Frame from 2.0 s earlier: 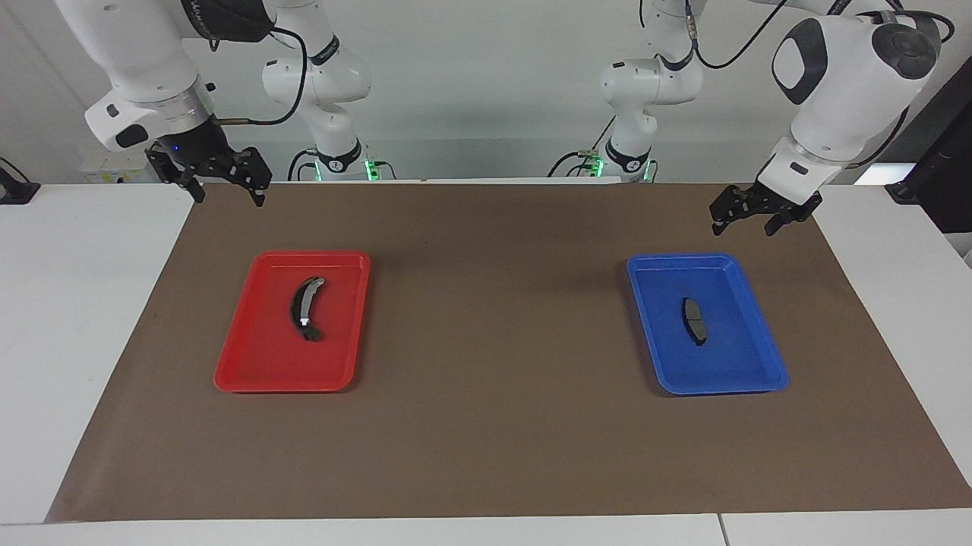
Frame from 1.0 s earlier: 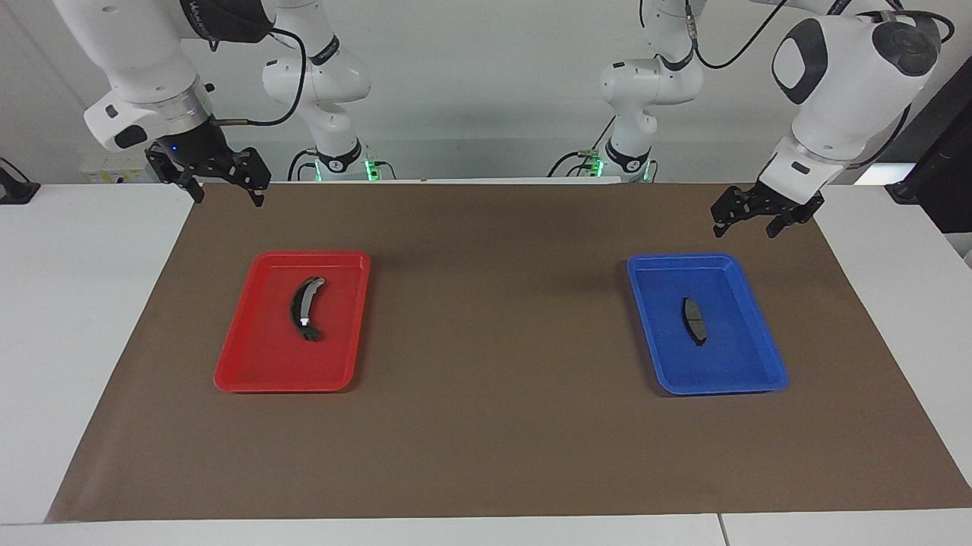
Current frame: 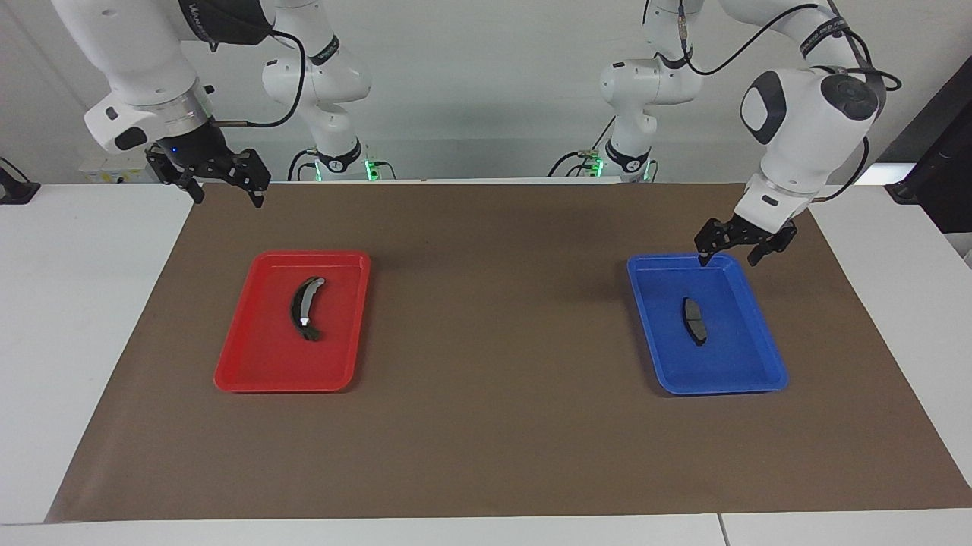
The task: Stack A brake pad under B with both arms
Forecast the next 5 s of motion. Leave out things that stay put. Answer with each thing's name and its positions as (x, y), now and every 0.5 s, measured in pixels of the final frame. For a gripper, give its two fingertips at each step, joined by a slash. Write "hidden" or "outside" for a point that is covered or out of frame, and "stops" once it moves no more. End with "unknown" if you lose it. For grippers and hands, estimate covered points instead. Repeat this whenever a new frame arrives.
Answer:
small dark brake pad: (694, 320) (694, 320) (694, 320) (694, 320) (695, 319) (701, 315) (654, 315) (568, 312) (521, 316) (512, 317) (512, 317)
robot's left gripper: (707, 261)/(753, 260) (688, 304)/(728, 302) (679, 325)/(717, 322) (682, 326)/(719, 323) (691, 325)/(711, 324) (698, 319)/(715, 319) (648, 318)/(666, 319) (560, 315)/(577, 317) (508, 319)/(524, 319) (499, 321)/(526, 320) (552, 315)/(595, 314)
robot's right gripper: (201, 199)/(256, 203) (201, 199)/(256, 203) (199, 198)/(255, 202) (200, 198)/(255, 202) (200, 198)/(255, 202) (200, 197)/(255, 202) (207, 226)/(261, 230) (255, 291)/(300, 293) (272, 302)/(313, 304) (280, 307)/(319, 307) (287, 307)/(316, 308)

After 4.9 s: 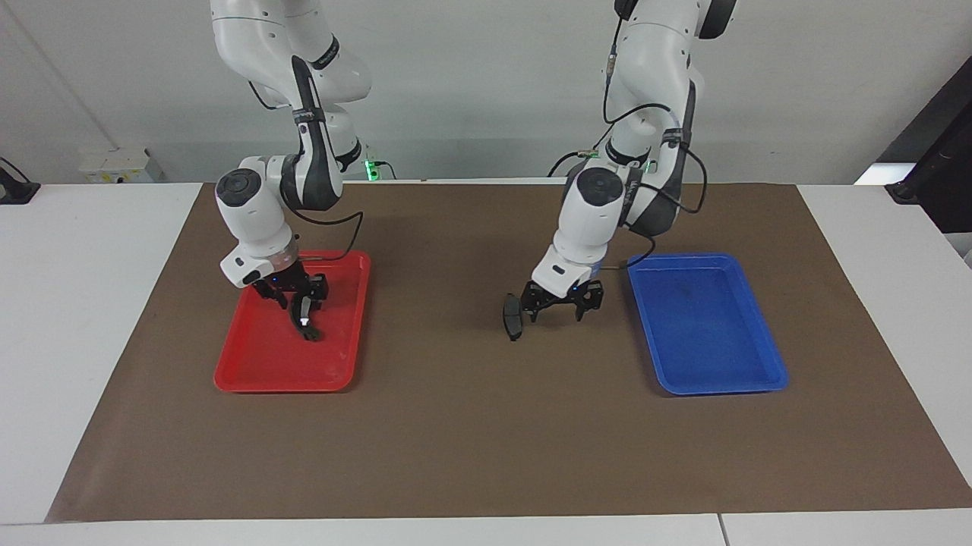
curved grey brake shoe: (307, 308) (310, 306) (387, 299) (477, 300) (507, 310) stops
robot's left gripper: (538, 318)/(580, 317) (657, 282)/(704, 287) (730, 238)/(781, 247) (742, 210)/(793, 217) (740, 209)/(791, 217) (744, 208)/(795, 212) (746, 203)/(798, 206) stops
robot's right gripper: (286, 307)/(317, 308) (294, 307)/(313, 307) (369, 298)/(390, 296) (460, 296)/(480, 297) (493, 309)/(512, 311) (495, 311)/(513, 312) (494, 313)/(512, 314) (479, 305)/(520, 307) (376, 291)/(425, 299) (265, 258)/(319, 266) (196, 200)/(254, 206)

